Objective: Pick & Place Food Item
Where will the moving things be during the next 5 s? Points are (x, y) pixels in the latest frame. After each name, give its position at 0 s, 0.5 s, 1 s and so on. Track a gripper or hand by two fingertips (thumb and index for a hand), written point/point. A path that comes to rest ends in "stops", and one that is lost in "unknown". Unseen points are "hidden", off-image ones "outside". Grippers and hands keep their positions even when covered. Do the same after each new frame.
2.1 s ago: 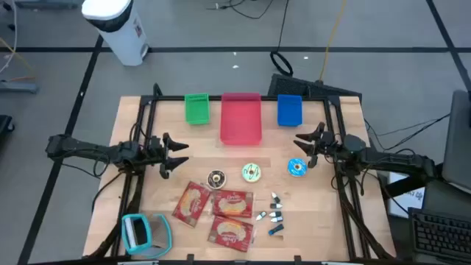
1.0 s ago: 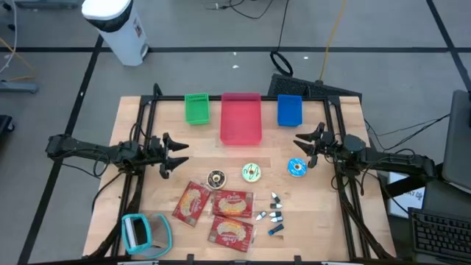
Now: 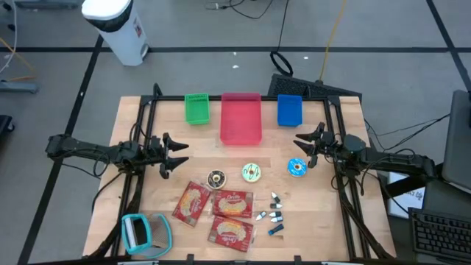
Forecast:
blue frosted donut: (297, 167) (297, 167) (297, 167) (297, 167) (297, 167) (297, 167) (297, 167) (296, 167) (286, 160) (281, 143) (282, 120)
robot's right gripper: (293, 143)/(294, 138) (293, 143)/(294, 138) (293, 143)/(294, 138) (296, 138)/(296, 135) (302, 148)/(300, 142) (289, 169)/(290, 156) (298, 164)/(303, 153) (296, 168)/(300, 160) (286, 161)/(287, 158) (282, 119)/(283, 117) (289, 97)/(290, 96)

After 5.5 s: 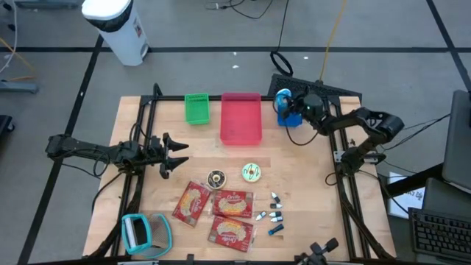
robot's right gripper: (286, 95)/(288, 94) (289, 99)/(291, 98) (289, 100)/(293, 97) (287, 103)/(294, 98) (286, 104)/(294, 100) (287, 100)/(295, 95) (288, 101)/(296, 96) (288, 102)/(295, 97) (284, 100)/(291, 96) (269, 112)/(274, 107) (256, 161)/(259, 153)

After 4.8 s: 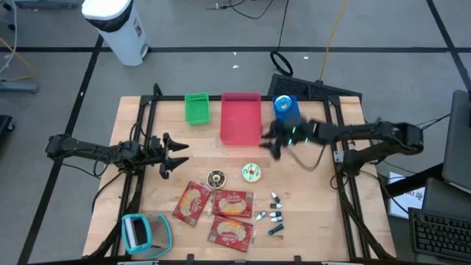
white donut with green drizzle: (251, 172) (250, 175) (249, 178) (249, 178) (251, 169) (253, 160) (262, 135) (275, 109) (286, 99) (286, 103) (286, 107)
robot's right gripper: (258, 147)/(260, 140) (256, 169)/(260, 163) (251, 178)/(255, 172) (252, 179)/(253, 176) (251, 170)/(251, 169) (256, 160)/(256, 159) (266, 131)/(266, 130) (280, 102)/(280, 102) (288, 97)/(288, 97) (287, 103)/(288, 103) (288, 106)/(288, 106)

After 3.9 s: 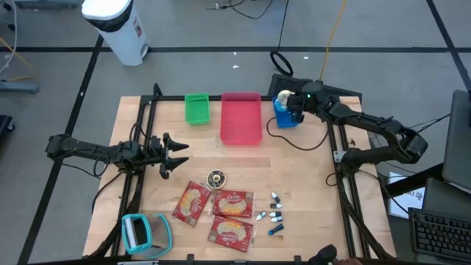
white donut with green drizzle: (286, 99) (286, 103) (286, 106) (286, 110) (285, 105) (287, 102) (287, 104) (288, 106) (289, 110) stops
operator's hand: outside outside outside (327, 264)/(330, 259) (324, 262)/(328, 253) (327, 260)/(331, 249) (328, 262)/(332, 252) (328, 263)/(332, 255) outside outside (322, 263)/(325, 256)
robot's right gripper: (289, 96)/(289, 96) (287, 103)/(287, 103) (289, 107)/(289, 107) (288, 109)/(288, 108) (287, 101)/(287, 101) (290, 101)/(290, 97) (292, 100)/(294, 94) (290, 100)/(292, 95) (285, 99)/(289, 94) (294, 112)/(296, 106) (294, 116)/(292, 108)

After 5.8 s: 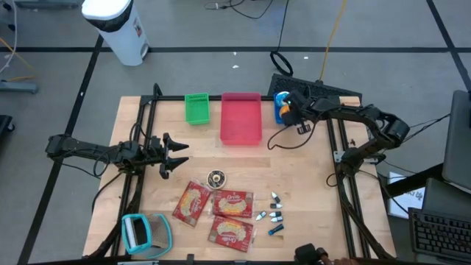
operator's hand: (319, 263)/(323, 255) (317, 258)/(320, 249) (314, 255)/(318, 243) (316, 256)/(320, 246) (316, 260)/(321, 250) outside outside outside outside outside outside
robot's left gripper: (189, 147)/(189, 159) (189, 147)/(189, 159) (189, 147)/(189, 159) (189, 147)/(189, 158) (189, 147)/(189, 159) (189, 147)/(189, 159) (188, 144)/(188, 154) (199, 162)/(201, 172) (215, 171)/(221, 181) (213, 172)/(218, 182) (207, 167)/(213, 177)
robot's right gripper: (292, 114)/(292, 111) (284, 102)/(284, 101) (284, 100)/(284, 99) (284, 93)/(284, 92) (280, 90)/(280, 90) (287, 137)/(287, 137) (291, 151)/(291, 151) stops

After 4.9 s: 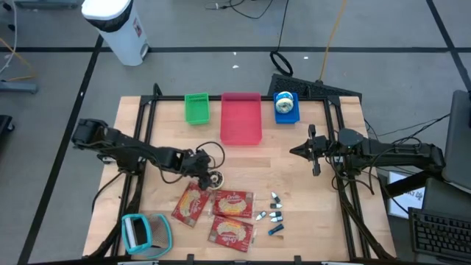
chocolate sprinkled donut: (215, 180) (217, 176) (221, 167) (235, 139) (239, 128) (238, 129) (238, 132) (238, 134) (248, 123) (266, 107) (285, 103)
robot's left gripper: (206, 167)/(212, 176) (210, 171)/(216, 180) (226, 161)/(226, 163) (239, 125)/(241, 128) (240, 122)/(240, 126) (238, 123)/(239, 126) (240, 127)/(240, 131) (240, 127)/(241, 132) (233, 116)/(240, 131) (237, 125)/(239, 144) (236, 122)/(238, 140)
robot's right gripper: (290, 151)/(290, 151) (290, 151)/(290, 151) (287, 153)/(287, 152) (272, 138)/(274, 133) (251, 134)/(254, 125) (241, 131)/(245, 123) (241, 134)/(243, 127) (242, 132)/(242, 131) (246, 127)/(246, 127) (270, 103)/(270, 102) (285, 104)/(285, 103)

